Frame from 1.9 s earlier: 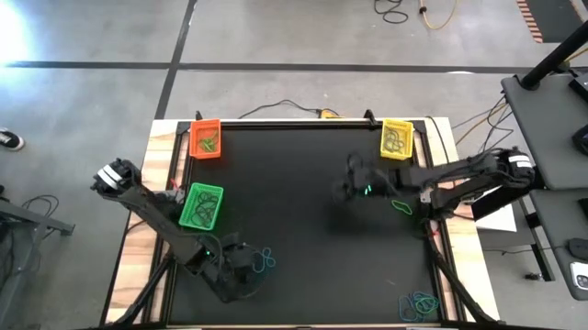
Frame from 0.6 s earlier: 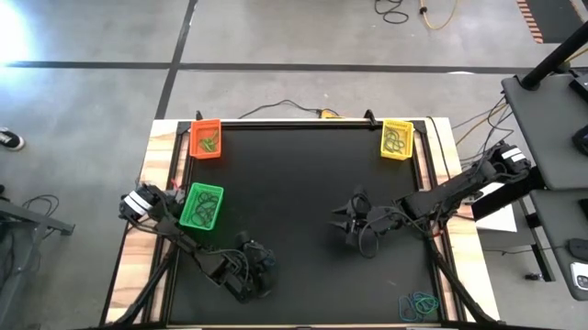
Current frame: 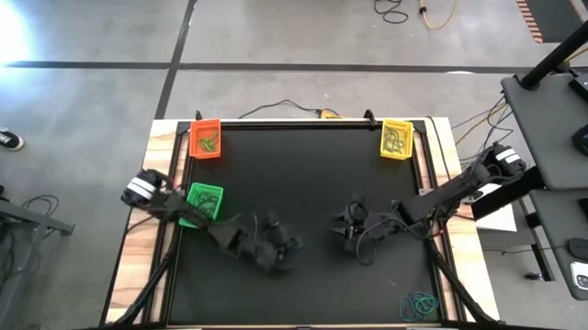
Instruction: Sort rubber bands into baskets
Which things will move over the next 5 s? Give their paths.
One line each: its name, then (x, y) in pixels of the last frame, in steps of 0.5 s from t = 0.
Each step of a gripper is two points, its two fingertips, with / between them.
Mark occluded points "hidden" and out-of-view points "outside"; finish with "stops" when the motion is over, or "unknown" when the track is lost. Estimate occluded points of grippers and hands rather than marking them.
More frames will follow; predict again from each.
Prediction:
blue rubber band: (294, 242) (311, 199) (308, 200) (306, 200) (305, 200) (302, 201) (299, 201) (299, 200) hidden hidden hidden
left gripper: (295, 240)/(296, 244) (311, 198)/(311, 202) (307, 192)/(307, 206) (288, 212)/(287, 228) (275, 227)/(274, 241) (275, 226)/(273, 241) (275, 227)/(273, 241) (275, 227)/(273, 242) (275, 226)/(274, 241) (276, 224)/(275, 240) (278, 222)/(277, 238)
right gripper: (331, 218)/(328, 229) (335, 232)/(334, 243) (328, 224)/(327, 236) (317, 206)/(316, 219) (307, 195)/(306, 208) (303, 198)/(302, 205) (302, 200)/(302, 204) (315, 188)/(315, 192) (346, 165)/(347, 169) (371, 151)/(372, 155) (391, 148)/(392, 153)

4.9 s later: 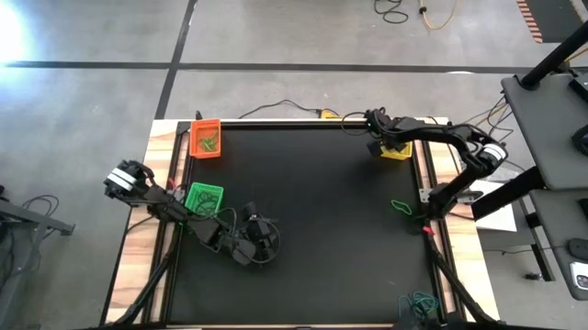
blue rubber band: (413, 308) (413, 308) (413, 308) (413, 308) (413, 308) (413, 308) hidden hidden hidden (303, 227) (305, 225)
teal rubber band: (424, 303) (424, 303) (424, 303) (424, 303) (424, 303) (424, 303) hidden hidden hidden (303, 226) (304, 225)
green rubber band: (425, 305) (425, 305) (425, 305) (425, 305) (425, 305) (425, 305) hidden hidden hidden (302, 232) (303, 230)
gray rubber band: (413, 306) (413, 306) (413, 306) (413, 306) hidden hidden hidden hidden hidden (298, 240) (299, 238)
left gripper: (277, 222)/(277, 238) (282, 222)/(280, 238) (287, 222)/(284, 238) (291, 223)/(288, 238) (292, 222)/(296, 234) (293, 221)/(297, 233) (289, 219)/(294, 232) (277, 221)/(280, 234) (260, 221)/(263, 234) (269, 225)/(271, 239) (278, 234)/(279, 247)
right gripper: (391, 140)/(393, 144) (388, 179)/(390, 188) (385, 218)/(386, 232) (382, 253)/(384, 270) (378, 267)/(386, 283) (371, 269)/(378, 278) (357, 260)/(361, 264) (325, 232)/(328, 236) (303, 219)/(305, 226) (302, 219)/(305, 234) (310, 229)/(308, 243)

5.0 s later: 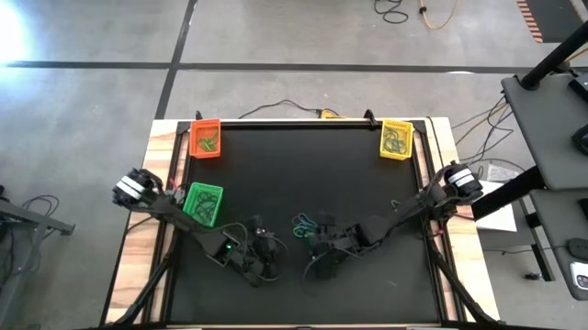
blue rubber band: (305, 225) (305, 225) (304, 227) (304, 227) (304, 227) (306, 227) (309, 223) (307, 223) (302, 236) (306, 251) (310, 259)
teal rubber band: (304, 225) (304, 225) (302, 225) (302, 226) (302, 226) (304, 226) (306, 221) (302, 217) (302, 233) (306, 250) (309, 260)
green rubber band: (303, 230) (303, 230) (301, 230) (301, 230) (301, 230) (302, 229) (304, 223) (300, 217) (300, 236) (305, 253) (309, 263)
gray rubber band: (299, 238) (299, 238) (299, 238) (299, 238) (299, 238) (299, 238) hidden (303, 225) hidden hidden hidden
left gripper: (278, 234)/(279, 247) (298, 225)/(297, 240) (301, 224)/(300, 236) (300, 226)/(300, 232) (300, 226)/(300, 230) (302, 225)/(302, 229) (306, 219)/(306, 223) (302, 214)/(302, 218) (305, 231)/(305, 235) (309, 245)/(308, 253) (313, 254)/(313, 264)

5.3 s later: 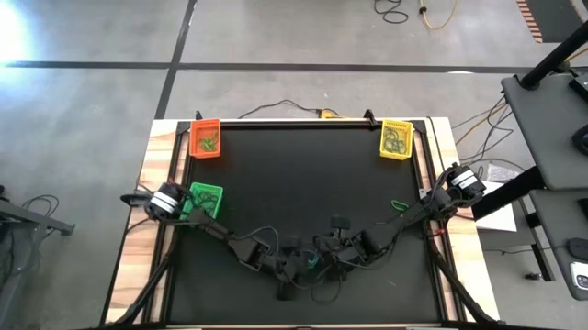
teal rubber band: (311, 260) (311, 256) (308, 254) (304, 245) (299, 235) (297, 230) (297, 231) (298, 230) (294, 219) (295, 212) (297, 211)
green rubber band: (311, 262) hidden hidden hidden (301, 234) (299, 231) (300, 231) (300, 229) (295, 218) (297, 212) (299, 213)
left gripper: (315, 254)/(316, 265) (312, 254)/(314, 259) (309, 252)/(310, 255) (304, 242)/(305, 246) (299, 233)/(299, 236) (296, 229)/(297, 233) (296, 229)/(297, 233) (296, 227)/(297, 231) (294, 216)/(295, 220) (293, 207)/(294, 216) (293, 206)/(293, 219)
right gripper: (313, 237)/(312, 240) (313, 237)/(312, 240) (314, 237)/(313, 240) (317, 240)/(316, 244) (318, 243)/(317, 249) (306, 238)/(307, 248) (301, 237)/(302, 245) (301, 237)/(302, 243) (311, 234)/(312, 242) (316, 229)/(317, 239) (309, 218)/(309, 230)

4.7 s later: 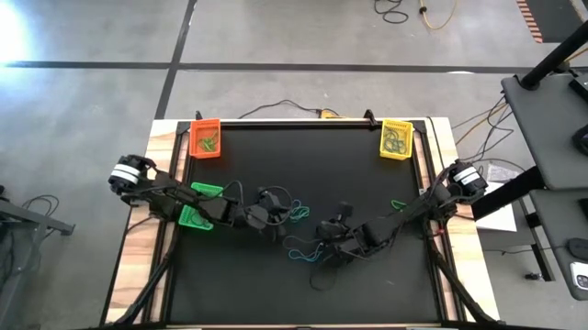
left gripper: (294, 205)/(295, 217) (292, 206)/(292, 220) (290, 208)/(290, 220) (288, 209)/(288, 219) (282, 207)/(282, 219) (277, 206)/(276, 220) (277, 207)/(276, 221) (277, 207)/(276, 221) (267, 207)/(266, 221) (277, 216)/(276, 230) (284, 217)/(282, 232)
right gripper: (316, 227)/(317, 238) (304, 212)/(304, 225) (299, 209)/(300, 220) (294, 207)/(295, 215) (291, 207)/(291, 212) (288, 203)/(289, 207) (286, 197)/(287, 201) (284, 192)/(285, 195) (292, 192)/(293, 195) (338, 159)/(340, 162) (371, 135)/(374, 137)

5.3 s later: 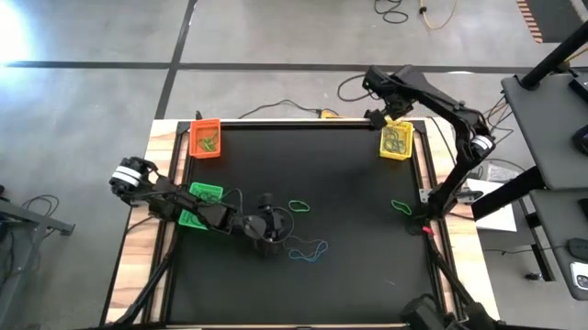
teal rubber band: (393, 129) (394, 137) (394, 141) stops
green rubber band: (299, 206) (299, 206) (299, 206) (299, 206) (299, 206) (299, 206) (299, 206) (299, 206) (299, 206) (298, 203) (291, 186)
left gripper: (288, 218)/(286, 233) (288, 218)/(286, 233) (288, 218)/(286, 233) (288, 218)/(286, 233) (284, 223)/(283, 237) (282, 228)/(280, 243) (290, 221)/(288, 236) (295, 209)/(293, 222) (299, 200)/(297, 211) (295, 201)/(294, 205) (287, 186)/(286, 189)
right gripper: (391, 121)/(394, 122) (392, 128)/(395, 129) (390, 136)/(398, 136) (383, 133)/(396, 135) (356, 156)/(364, 163) (322, 206)/(323, 220) (325, 227)/(326, 240) (330, 231)/(330, 243) stops

